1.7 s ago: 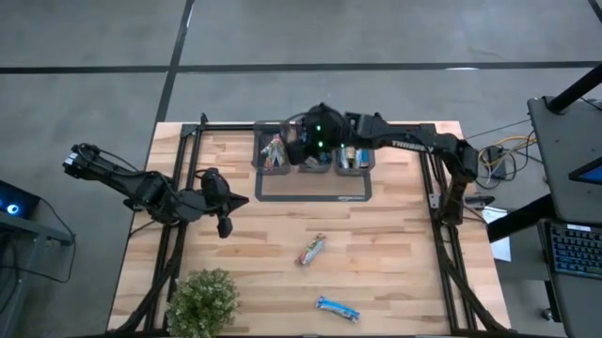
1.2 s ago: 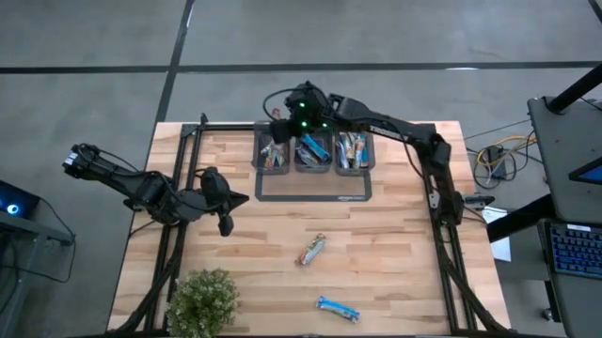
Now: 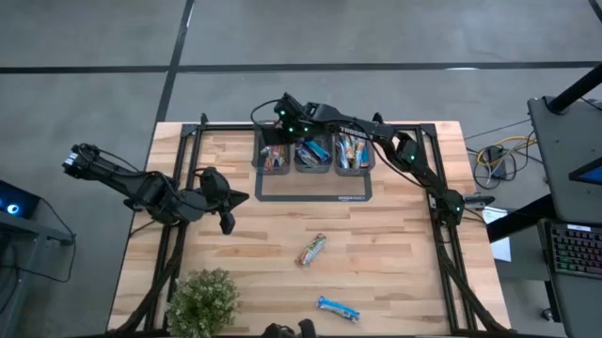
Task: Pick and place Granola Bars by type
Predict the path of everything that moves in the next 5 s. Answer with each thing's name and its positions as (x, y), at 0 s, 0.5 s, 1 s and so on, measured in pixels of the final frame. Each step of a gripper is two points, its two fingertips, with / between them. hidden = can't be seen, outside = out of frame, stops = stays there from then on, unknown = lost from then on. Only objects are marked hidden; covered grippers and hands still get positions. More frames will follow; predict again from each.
robot's left gripper: (249, 196)/(249, 196) (249, 196)/(249, 196) (248, 192)/(248, 192) (258, 192)/(258, 192) (265, 201)/(265, 201) (279, 202)/(280, 210) (298, 222)/(300, 230) (306, 235)/(308, 242) (310, 233)/(312, 240) (308, 230)/(314, 243) (306, 236)/(315, 247)
robot's right gripper: (274, 143)/(276, 143) (272, 147)/(279, 147) (294, 161)/(295, 159) (325, 188)/(325, 188) (331, 224)/(331, 224) (347, 225)/(347, 225) (357, 219)/(357, 219) (361, 217)/(361, 217) stops

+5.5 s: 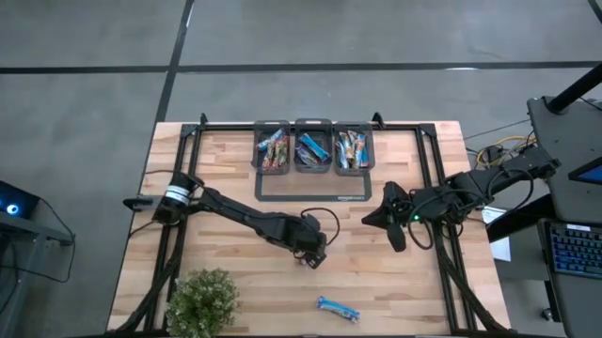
green and silver granola bar: (311, 250) (311, 250) (311, 250) hidden (309, 245) hidden (278, 148) (274, 142) stops
robot's left gripper: (304, 240)/(313, 249) (307, 243)/(316, 253) (305, 244)/(313, 254) (306, 247)/(310, 251) (310, 238)/(312, 240) (303, 176)/(305, 178) (288, 139)/(291, 141) (282, 130)/(285, 131) (271, 129)/(274, 130) (274, 142)/(276, 143) (272, 144)/(275, 145)

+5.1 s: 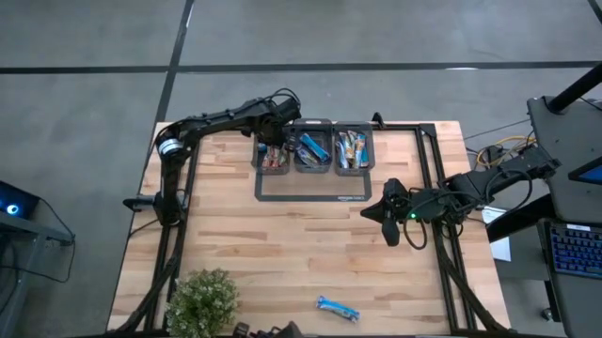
robot's left gripper: (272, 144)/(275, 145) (268, 149)/(275, 151) (290, 161)/(290, 161) (311, 191)/(311, 191) (303, 213)/(303, 213) (281, 208)/(281, 208) stops
robot's right gripper: (361, 213)/(361, 213) (361, 213)/(361, 213) (361, 214)/(361, 214) (362, 220)/(362, 220) (360, 223)/(360, 223) (351, 244)/(351, 244) (345, 278)/(345, 278) (341, 311)/(344, 303) (341, 312)/(347, 297) (333, 324)/(339, 308) (334, 322)/(340, 308)

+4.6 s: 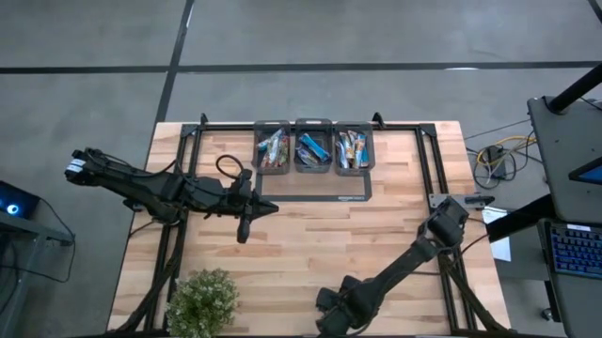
blue granola bar: hidden hidden hidden hidden hidden (339, 297) (332, 243) (325, 184) (320, 148) (316, 144) (312, 146)
robot's right gripper: (334, 323)/(340, 308) (334, 321)/(340, 308) (337, 317)/(340, 309) (338, 314)/(340, 310) (338, 315)/(339, 312) (337, 304)/(339, 301) (327, 244)/(328, 241) (321, 184)/(323, 182) (323, 140)/(325, 139) (315, 142)/(317, 141) (308, 148)/(312, 147)

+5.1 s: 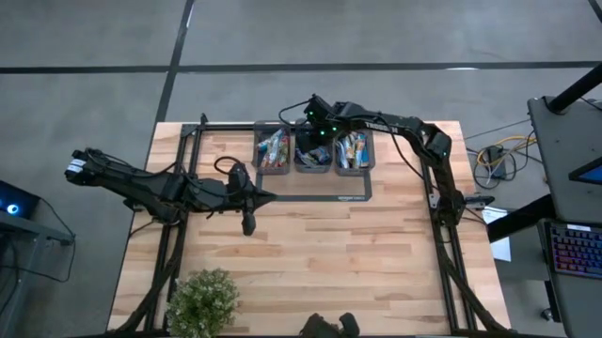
robot's left gripper: (276, 197)/(276, 197) (276, 196)/(276, 196) (276, 197)/(276, 197) (276, 197)/(276, 197) (277, 195)/(277, 195) (279, 191)/(279, 191) (257, 185)/(257, 185) (253, 190)/(253, 190) (253, 191)/(253, 191) (248, 194)/(248, 194) (241, 195)/(241, 195)
robot's right gripper: (308, 148)/(313, 146) (306, 148)/(313, 145) (308, 145)/(308, 145) (322, 149)/(322, 149) (341, 161)/(341, 161) (333, 187)/(333, 187) (357, 179)/(357, 179) (368, 184)/(368, 184) (377, 191)/(377, 191) (379, 197)/(379, 197) (383, 198)/(383, 198)

